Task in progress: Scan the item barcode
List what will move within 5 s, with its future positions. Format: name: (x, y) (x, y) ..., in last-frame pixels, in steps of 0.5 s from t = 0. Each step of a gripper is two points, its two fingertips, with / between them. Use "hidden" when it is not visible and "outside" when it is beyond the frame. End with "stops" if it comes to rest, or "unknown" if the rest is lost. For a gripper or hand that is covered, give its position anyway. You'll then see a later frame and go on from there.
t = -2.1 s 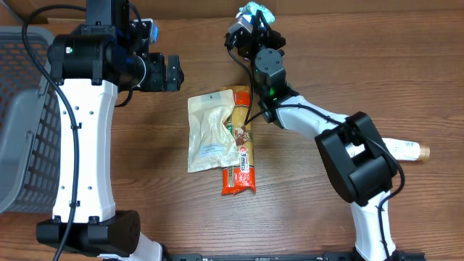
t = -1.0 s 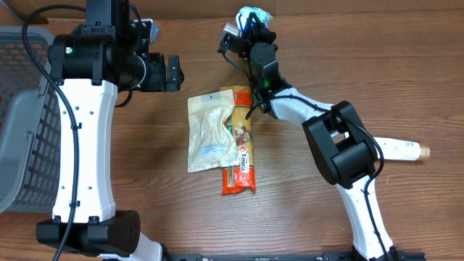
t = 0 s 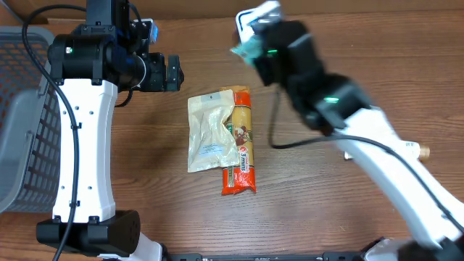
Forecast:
small teal packet: (249, 50) (322, 88) (380, 119) (381, 123) stops
cream and brown food pouch: (212, 131) (212, 131) (212, 131) (212, 131) (212, 131) (212, 131) (210, 132) (217, 124) (261, 109) (295, 118) (280, 132)
robot's right gripper: (269, 39)/(269, 39) (378, 75)/(378, 75) (396, 113)/(401, 115) (387, 107)/(411, 123) (309, 83)/(330, 92) (220, 110)/(243, 105) (207, 123)/(226, 119) (219, 129)/(219, 129) (277, 97)/(277, 97) (309, 113)/(309, 113) (248, 143)/(272, 128)

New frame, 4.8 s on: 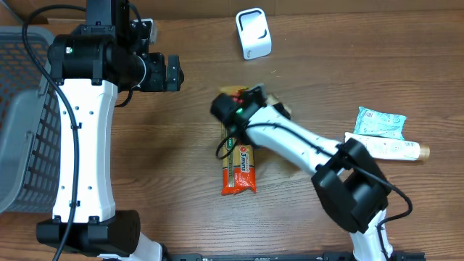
cream and brown food pouch: (281, 129) (278, 136) (277, 137) (274, 136) (268, 136) (254, 134) (241, 133) (235, 134) stops
robot's right gripper: (271, 127)/(290, 116) (239, 131)/(269, 117) (293, 112)/(319, 112) (290, 134)/(310, 135) (277, 141)/(292, 142) (273, 147)/(273, 147) (265, 131)/(265, 131) (253, 140)/(261, 141) (253, 125)/(273, 127) (237, 133)/(249, 134) (236, 133)/(248, 134)

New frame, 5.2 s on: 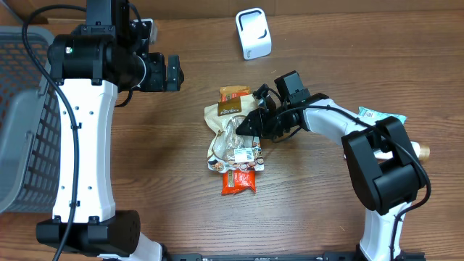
cream and brown food pouch: (235, 134) (232, 133) (248, 103) (274, 65) (279, 41) (280, 10) (269, 4) (262, 9) (250, 11) (250, 10) (259, 6)
robot's right gripper: (238, 134)/(246, 135) (237, 132)/(238, 132) (249, 93)/(249, 93) (286, 61)/(286, 61) (293, 48)/(293, 48) (282, 1)/(282, 1) outside (255, 1)/(255, 1) (249, 14)/(249, 14) (245, 17)/(245, 17) outside

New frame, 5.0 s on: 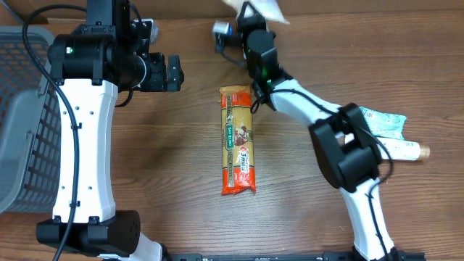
cream and brown food pouch: (257, 7) (298, 27) (346, 66) (377, 111) (387, 130) (390, 128) stops
orange-ended spaghetti pack: (237, 140) (237, 140) (237, 140) (237, 140) (237, 140) (237, 140) (237, 140) (237, 140) (233, 141) (230, 139) (266, 132)
robot's right gripper: (248, 3)/(248, 3) (260, 17)/(260, 17) (345, 63)/(345, 63) (402, 106)/(402, 106) (389, 123)/(410, 146) (372, 85)/(401, 103) (269, 116)/(295, 117) (239, 139)/(261, 141) (228, 144)/(246, 145) (233, 146)/(234, 146) (274, 125)/(275, 124)

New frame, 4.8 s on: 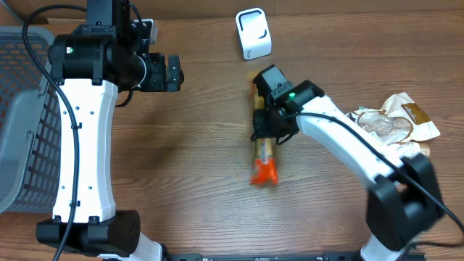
orange-ended spaghetti pack: (262, 129) (274, 138) (249, 152) (249, 152) (247, 152) (241, 152) (234, 153) (231, 153) (239, 150) (246, 149) (249, 149)
robot's right gripper: (265, 131)/(266, 131) (278, 143)/(278, 142) (226, 181)/(243, 165) (244, 137)/(274, 122) (255, 158)/(279, 146) (249, 163)/(271, 155) (235, 164)/(249, 164) (241, 163)/(242, 163) (252, 153)/(254, 152) (229, 167)/(255, 154) (244, 158)/(270, 149)

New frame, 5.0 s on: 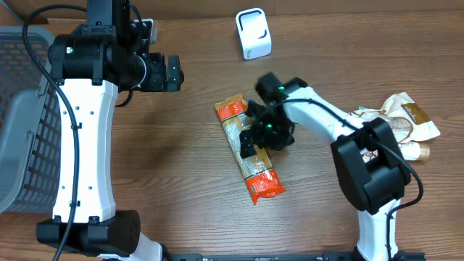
orange-ended spaghetti pack: (249, 149) (232, 157) (229, 153) (248, 145) (243, 146) (245, 148) (245, 152) (246, 148) (248, 144) (250, 142) (251, 140)
robot's right gripper: (244, 158)/(270, 149) (228, 174)/(245, 173) (236, 169)/(237, 169) (271, 151)/(272, 150) (226, 174)/(247, 160) (243, 164)/(269, 155) (239, 188)/(262, 182) (241, 186)/(247, 186) (278, 167)/(278, 167) (281, 168)/(281, 168) (251, 182)/(277, 164)

